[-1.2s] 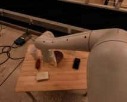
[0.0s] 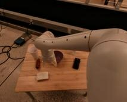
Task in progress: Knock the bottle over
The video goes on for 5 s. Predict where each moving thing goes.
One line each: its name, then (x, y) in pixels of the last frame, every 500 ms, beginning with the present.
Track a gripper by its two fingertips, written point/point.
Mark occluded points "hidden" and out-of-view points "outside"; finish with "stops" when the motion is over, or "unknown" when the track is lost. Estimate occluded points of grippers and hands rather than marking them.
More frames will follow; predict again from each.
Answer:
robot's right gripper: (44, 67)/(57, 66) (44, 67)/(57, 66) (44, 67)/(57, 66) (48, 64)/(59, 63) (54, 58)/(65, 56) (58, 52)/(68, 50) (59, 49)/(68, 46) (60, 46)/(69, 43) (63, 45)/(72, 42) (65, 41)/(75, 38) (68, 41)/(77, 38)

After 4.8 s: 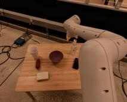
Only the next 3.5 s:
small white labeled bottle: (74, 48) (74, 48) (74, 48) (73, 48) (68, 50) (68, 44) (67, 41) hidden
robot's right gripper: (67, 41)/(76, 38) (68, 42)/(78, 39) (67, 44)/(76, 41) (64, 46)/(73, 42) (61, 48)/(71, 45) stops

